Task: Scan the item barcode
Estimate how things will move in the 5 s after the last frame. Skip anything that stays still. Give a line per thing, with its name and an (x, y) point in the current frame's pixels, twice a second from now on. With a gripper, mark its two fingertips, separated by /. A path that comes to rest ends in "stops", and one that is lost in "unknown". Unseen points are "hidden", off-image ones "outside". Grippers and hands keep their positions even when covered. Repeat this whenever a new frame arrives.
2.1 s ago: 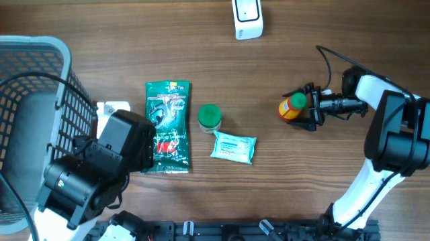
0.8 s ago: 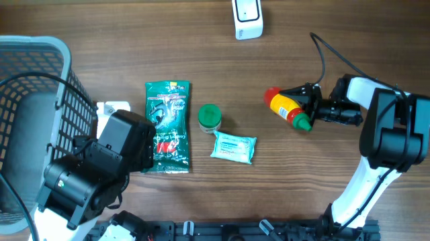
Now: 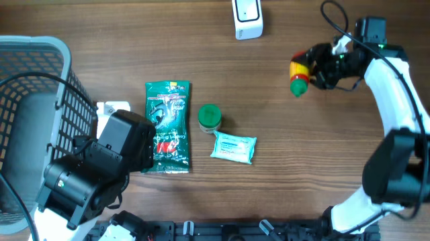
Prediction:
red and yellow sauce bottle with green cap: (300, 72) (252, 35) (236, 20) (281, 19) (353, 43) (418, 100) stops
small jar with green lid: (210, 118) (210, 118) (210, 118) (210, 118) (210, 118) (210, 118) (210, 118) (210, 118) (210, 118) (210, 118) (223, 111)
robot's right gripper: (293, 58)/(302, 72) (254, 16)/(266, 28) outside/(255, 7) (260, 0)/(270, 13) (380, 31)/(389, 47) outside outside (292, 37)/(319, 58) (200, 100)/(222, 126) (199, 108)/(215, 131) (204, 106)/(219, 120)

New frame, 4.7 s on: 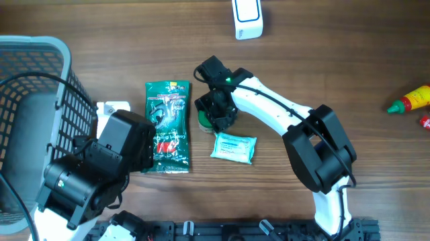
small jar with green lid: (210, 118) (231, 106) (232, 109) (234, 112) hidden hidden hidden hidden (238, 97) (235, 86) (232, 72)
robot's right gripper: (201, 112)/(213, 129) (222, 99)/(237, 114) (256, 110)/(270, 125) (255, 90)/(275, 105) (223, 103)/(254, 112) (224, 115)/(249, 119) (233, 121)/(253, 124) (261, 109)/(282, 115) (234, 102)/(250, 113) (224, 90)/(230, 99) (223, 78)/(222, 84)

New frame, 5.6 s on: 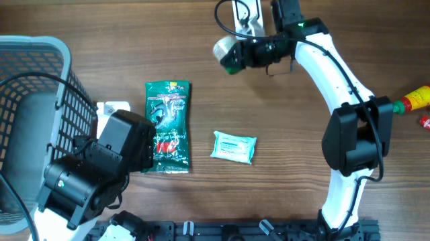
red and yellow sauce bottle with green cap: (415, 99) (415, 99) (415, 99) (415, 99) hidden hidden (421, 110) stops
small jar with green lid: (228, 55) hidden hidden hidden (371, 48) (390, 67) (409, 86) (413, 90) stops
light teal wipes pack: (234, 147) (234, 147) (234, 147) (234, 147) (234, 147) (234, 147) (234, 147) (234, 147) (235, 146) (242, 148) (243, 149)
robot's right gripper: (223, 61)/(236, 60) (244, 13)/(265, 14) (242, 12)/(262, 15) (264, 7)/(284, 13) (379, 51)/(397, 63) (394, 67)/(416, 90) (318, 47)/(346, 65) (237, 152)/(266, 156) (244, 155)/(254, 156) (256, 154)/(265, 155) (235, 127)/(247, 141)

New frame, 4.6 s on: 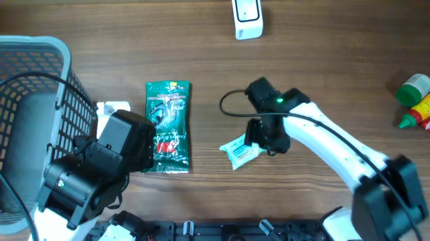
light teal wipes pack: (243, 149) (243, 149) (240, 148) (210, 108) (207, 107) (206, 106) (208, 101) (211, 88) (223, 68) (235, 42) (248, 39)
robot's right gripper: (250, 144)/(271, 148) (233, 132)/(245, 146) (234, 142)/(236, 145) (208, 111)/(211, 112) (194, 122)/(194, 119) (215, 118)/(213, 115) (214, 107)/(212, 101) (210, 94)/(210, 91) (230, 72)/(233, 72) (242, 27)/(242, 28) (245, 27)/(246, 27)

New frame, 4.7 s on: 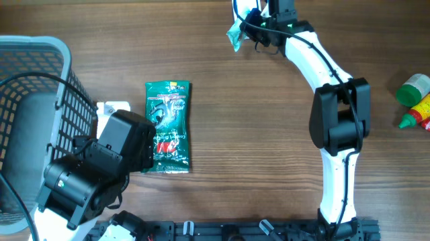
light teal wipes pack: (240, 30) (254, 46) (265, 58) (266, 59) (281, 63) (345, 67) (378, 78) stops
green 3M gloves packet: (167, 127) (167, 127) (167, 127) (167, 127) (167, 127) (167, 127) (167, 127) (167, 127) (167, 127) (176, 127) (211, 121)
robot's right gripper: (242, 25)/(242, 25) (259, 33)/(259, 33) (324, 40)/(345, 51) (250, 54)/(277, 61) (265, 61)/(280, 66) (354, 59)/(369, 69) (369, 65)/(396, 84) (244, 77)/(272, 85) (164, 116)/(194, 114) (179, 126)/(180, 126) (252, 112)/(252, 112)

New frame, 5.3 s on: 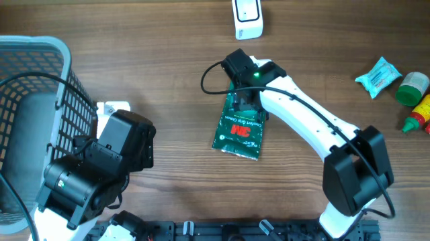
green 3M gloves packet: (245, 113) (244, 113) (243, 114) (236, 110) (229, 105) (242, 115) (252, 123) (250, 123) (247, 122) (250, 121) (258, 119)
robot's left gripper: (94, 143)/(139, 141) (94, 142)/(139, 141) (94, 142)/(139, 141) (94, 142)/(139, 141) (94, 142)/(139, 141) (94, 142)/(139, 141) (94, 142)/(139, 141) (94, 142)/(139, 141) (94, 142)/(139, 141) (94, 142)/(139, 141) (114, 124)/(158, 121)
robot's right gripper: (246, 100)/(279, 98) (220, 98)/(249, 104) (236, 118)/(237, 118) (211, 107)/(211, 107) (208, 103)/(209, 103) (235, 102)/(266, 104) (249, 115)/(279, 118) (256, 126)/(257, 126) (259, 134)/(260, 135) (240, 122)/(241, 123) (253, 123)/(254, 124)

